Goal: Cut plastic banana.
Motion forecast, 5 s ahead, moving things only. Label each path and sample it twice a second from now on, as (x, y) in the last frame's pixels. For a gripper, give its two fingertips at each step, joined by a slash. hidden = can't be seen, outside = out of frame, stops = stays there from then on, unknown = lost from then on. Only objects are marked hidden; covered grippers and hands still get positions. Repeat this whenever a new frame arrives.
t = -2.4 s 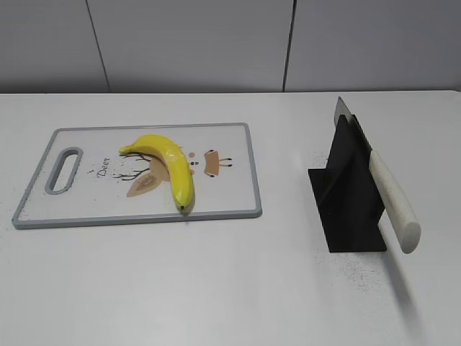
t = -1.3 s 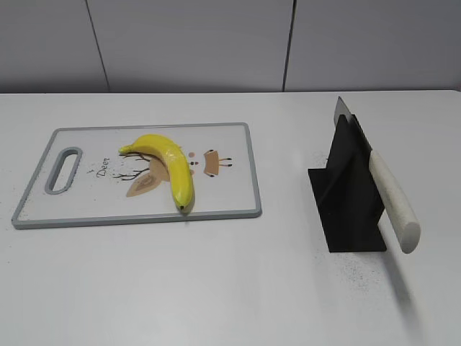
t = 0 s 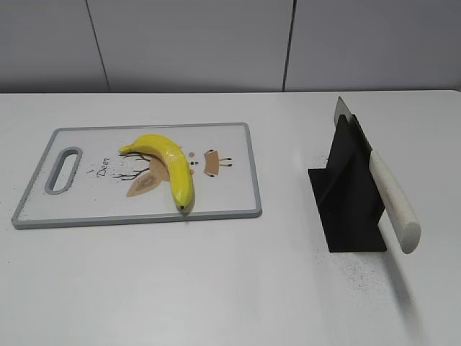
white-handled knife: (375, 166) (375, 166) (375, 166) (375, 166) (381, 148) (389, 94) (344, 67) (271, 65) (219, 78) (197, 92) (190, 99)
robot's left gripper: outside outside outside outside outside outside outside outside outside/(4, 70) (95, 53)/(96, 87) (118, 103)/(118, 110)
robot's right gripper: outside (453, 176)/outside (368, 213)/(412, 213) (372, 235)/(400, 237) (381, 222)/(400, 224) (405, 164)/(426, 166) (400, 100)/(416, 94) (354, 89)/(356, 78) (292, 93)/(291, 84) (269, 107)/(267, 98) (267, 111)/(266, 102)

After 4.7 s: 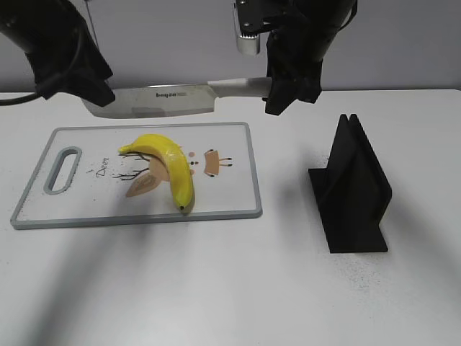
white-handled knife: (189, 97) (192, 103) (197, 128) (192, 123) (183, 95) (186, 93) (207, 79) (247, 41) (304, 45) (371, 89) (406, 117)
robot's left gripper: (112, 74)/(112, 104) (118, 105)/(118, 106) (136, 162)/(136, 162) (128, 148)/(128, 148) (108, 100)/(108, 100) (117, 83)/(119, 109) (83, 45)/(108, 70) outside/(39, 42) outside outside outside
robot's right gripper: (267, 111)/(266, 102) (267, 108)/(266, 99) (262, 160)/(261, 152) (260, 150)/(259, 142) (259, 106)/(259, 97) (261, 107)/(260, 98) (270, 99)/(271, 91) (282, 59)/(290, 53) (331, 79)/(345, 77) (393, 136)/(411, 137) (421, 177)/(440, 179)

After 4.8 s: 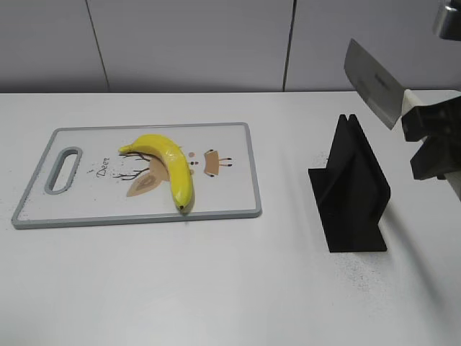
white-handled knife: (406, 114) (406, 121) (398, 131) (395, 126) (392, 127) (381, 155) (375, 165) stops
robot's right gripper: (420, 168)/(439, 170) (419, 174)/(439, 176) (408, 181)/(427, 183) (404, 175)/(423, 176) (399, 179)/(418, 180) (388, 202)/(406, 203) (364, 204)/(422, 208) (418, 184)/outside outside outside outside

